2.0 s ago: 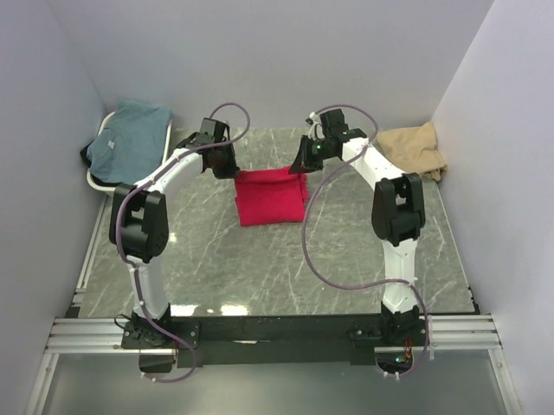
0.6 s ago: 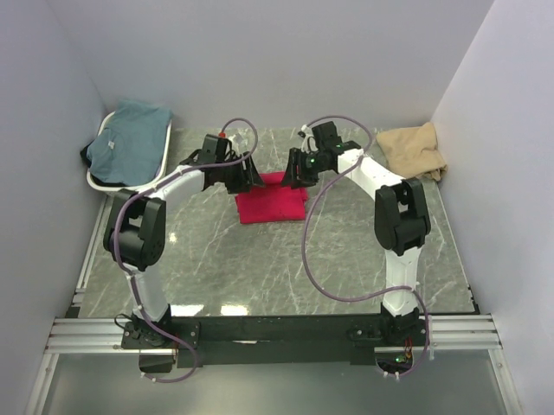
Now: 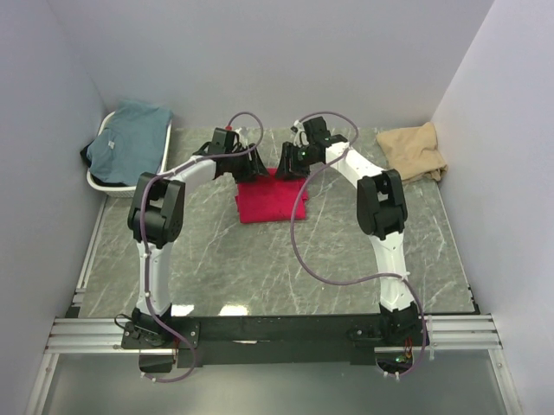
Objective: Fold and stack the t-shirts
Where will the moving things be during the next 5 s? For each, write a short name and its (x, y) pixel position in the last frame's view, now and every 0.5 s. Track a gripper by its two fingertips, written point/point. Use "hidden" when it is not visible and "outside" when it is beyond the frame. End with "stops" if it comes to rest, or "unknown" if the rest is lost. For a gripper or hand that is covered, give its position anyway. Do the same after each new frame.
robot's left gripper: (257, 179)/(269, 174) (244, 162)/(257, 157) (229, 179)/(243, 173) (237, 188)/(251, 183) (238, 198)/(252, 192) (242, 200)/(255, 194) (244, 199)/(257, 193) (238, 201)/(253, 195) (226, 201)/(243, 195) (219, 196)/(237, 190) (214, 180)/(233, 173)
robot's right gripper: (275, 177)/(285, 179) (288, 162)/(298, 164) (299, 178)/(312, 181) (295, 181)/(309, 184) (289, 181)/(303, 184) (278, 188)/(286, 191) (279, 198)/(280, 198) (289, 191)/(300, 194) (290, 202)/(301, 206) (291, 197)/(303, 203) (292, 200)/(307, 205)

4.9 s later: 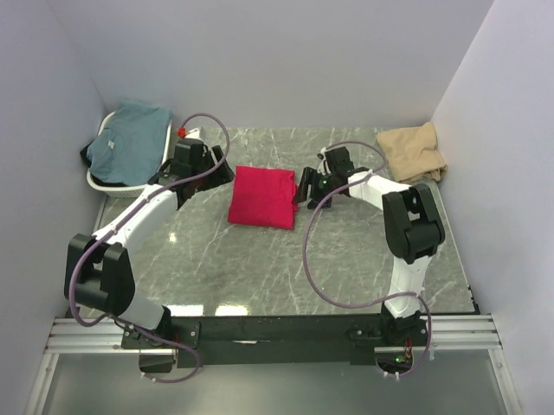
red t-shirt: (263, 197) (263, 197) (263, 197) (262, 197) (249, 194) (256, 178) (344, 132) (387, 142) (407, 135) (417, 144) (415, 153)
robot's left gripper: (214, 181)/(233, 174) (205, 169)/(228, 161) (202, 168)/(225, 160) (199, 171)/(223, 163) (198, 172)/(223, 164) (201, 174)/(226, 166) (207, 173)/(230, 166) (208, 174)/(232, 168) (210, 176)/(233, 169) (214, 176)/(236, 170) (216, 176)/(238, 170)
robot's right gripper: (292, 201)/(307, 206) (292, 188)/(310, 191) (287, 199)/(303, 203) (279, 201)/(294, 206) (262, 196)/(269, 198) (269, 176)/(269, 176) (368, 100)/(369, 100) (388, 141)/(389, 141) (415, 123)/(416, 124) (422, 129)/(423, 130) (403, 145)/(417, 160)

